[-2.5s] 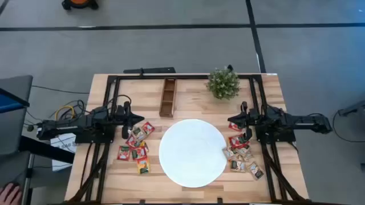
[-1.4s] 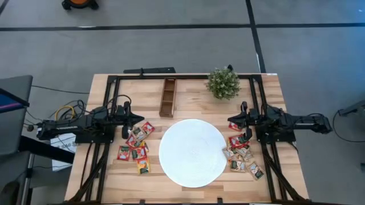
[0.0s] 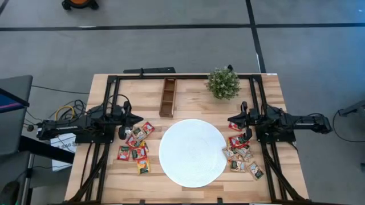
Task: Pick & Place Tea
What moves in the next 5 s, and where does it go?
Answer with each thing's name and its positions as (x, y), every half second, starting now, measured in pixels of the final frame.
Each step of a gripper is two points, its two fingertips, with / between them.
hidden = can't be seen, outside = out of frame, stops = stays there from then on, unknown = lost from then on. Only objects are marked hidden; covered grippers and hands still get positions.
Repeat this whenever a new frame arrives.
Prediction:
robot's left gripper: (143, 119)/(143, 119) (143, 113)/(143, 113) (137, 105)/(137, 105) (136, 103)/(136, 103) stops
robot's right gripper: (227, 120)/(227, 120) (229, 116)/(229, 116) (228, 114)/(228, 114) (204, 115)/(204, 115) (171, 101)/(174, 95) (171, 97)/(177, 91) (173, 100)/(178, 96) (172, 106)/(177, 102) (173, 111)/(177, 107) (175, 113)/(178, 109) (176, 110)/(178, 109)

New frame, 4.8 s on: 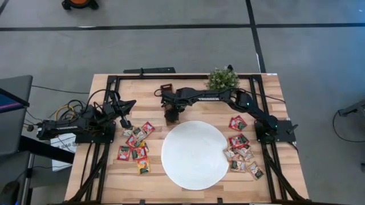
wooden compartment box: (169, 105) (166, 102) (177, 119) (192, 142) (195, 147) (195, 146) (195, 147) (196, 148) (200, 157) (196, 155) (196, 155)
robot's right gripper: (175, 113)/(178, 109) (176, 106)/(177, 105) (188, 113)/(189, 112) (202, 140)/(202, 139) (205, 140)/(205, 140) (205, 143)/(205, 141) (196, 143)/(197, 135) (194, 143)/(195, 141) (199, 150)/(199, 149) (195, 148)/(195, 140) (192, 135)/(192, 134)

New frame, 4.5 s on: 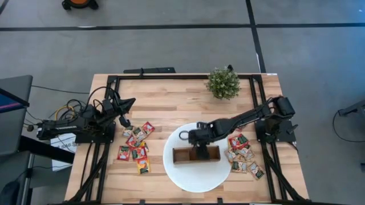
wooden compartment box: (196, 155) (196, 155) (190, 139) (184, 126) stops
round white placemat: (197, 158) (197, 158) (191, 142) (186, 130) stops
red tea bag: (235, 142) (235, 142) (235, 142) (235, 142) (235, 142) (235, 142) (235, 142) (224, 151) (218, 151) (212, 151) (206, 154)
red tea bag: (241, 141) (241, 141) (241, 141) (241, 141) (241, 141) (242, 141) (242, 142) (236, 147) hidden hidden hidden
beige tea bag: (231, 154) (231, 154) (231, 154) (231, 154) (231, 154) (231, 154) (231, 154) (232, 163) (229, 163) (226, 163) (223, 164)
beige tea bag: (244, 150) (244, 150) (244, 150) (244, 150) (244, 150) (244, 150) (244, 150) (241, 153) (236, 152) (231, 151) (230, 149)
beige tea bag: (248, 155) (248, 155) (248, 155) (248, 155) (248, 155) (248, 155) (248, 155) (246, 155) (242, 153) (238, 152) (237, 152)
robot's right gripper: (195, 148)/(195, 140) (192, 135)/(192, 134) (185, 123)/(185, 123) (183, 107)/(183, 107) (201, 118)/(201, 117) (236, 139)/(239, 134) (242, 139)/(246, 136) (228, 151)/(231, 147) (222, 156)/(227, 152) (215, 152)/(218, 149) (210, 154)/(211, 152)

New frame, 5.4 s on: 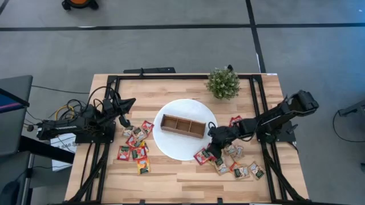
red tea bag: (201, 157) (201, 157) (201, 159) (198, 163) (195, 161) (192, 158) (191, 157) (190, 156) hidden hidden hidden
robot's left gripper: (135, 98)/(135, 98) (135, 98)/(135, 98) (135, 98)/(135, 98) (135, 98)/(135, 98) (135, 101)/(135, 101) (153, 109)/(153, 109) (173, 140)/(173, 140) (185, 149)/(185, 155) (187, 152)/(187, 155) (186, 152)/(186, 152) (186, 152)/(186, 152)
robot's right gripper: (206, 151)/(206, 151) (207, 150)/(208, 149) (202, 157)/(205, 152) (199, 160)/(200, 159) (196, 160)/(196, 160) (192, 155)/(192, 155) (191, 153)/(191, 153) (190, 152)/(190, 152) (188, 153)/(188, 153) (190, 153)/(190, 151) (191, 154)/(191, 150)

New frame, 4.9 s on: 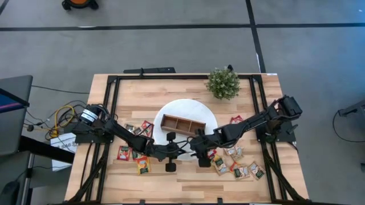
robot's left gripper: (186, 152)/(186, 152) (187, 152)/(187, 152) (187, 151)/(187, 151) (174, 136)/(177, 143) (160, 130)/(162, 134) (158, 130)/(158, 130) (161, 130)/(161, 130) (159, 130)/(159, 130) (160, 130)/(160, 130) (160, 131)/(160, 131) (158, 134)/(158, 134)
robot's right gripper: (191, 156)/(191, 150) (191, 153)/(190, 151) (190, 151)/(190, 150) (192, 132)/(192, 132) (186, 123)/(186, 123) (192, 121)/(192, 121) (188, 122)/(188, 121) (198, 129)/(197, 124) (186, 131)/(186, 131) (187, 119)/(187, 119) (199, 132)/(199, 131)

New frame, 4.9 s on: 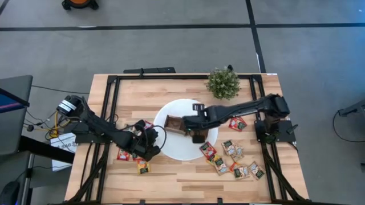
beige tea bag: hidden hidden hidden hidden hidden (141, 134) (147, 133) (154, 131) (162, 133) (171, 138) (169, 134)
robot's left gripper: (158, 133)/(158, 133) (159, 135)/(159, 135) (160, 136)/(160, 136) (160, 132)/(160, 132) (138, 128)/(139, 129) (136, 130)/(141, 134) (139, 132)/(139, 132) (148, 126)/(148, 126) (162, 131)/(162, 131) (169, 135)/(169, 135) (167, 132)/(168, 135)
robot's right gripper: (194, 125)/(194, 125) (215, 138)/(215, 138) (208, 122)/(208, 122) (206, 116)/(206, 116) (198, 129)/(198, 129) (192, 138)/(192, 138) (192, 138)/(192, 138) (188, 139)/(188, 139) (177, 138)/(179, 131) (168, 137)/(169, 131) (172, 134)/(172, 134)

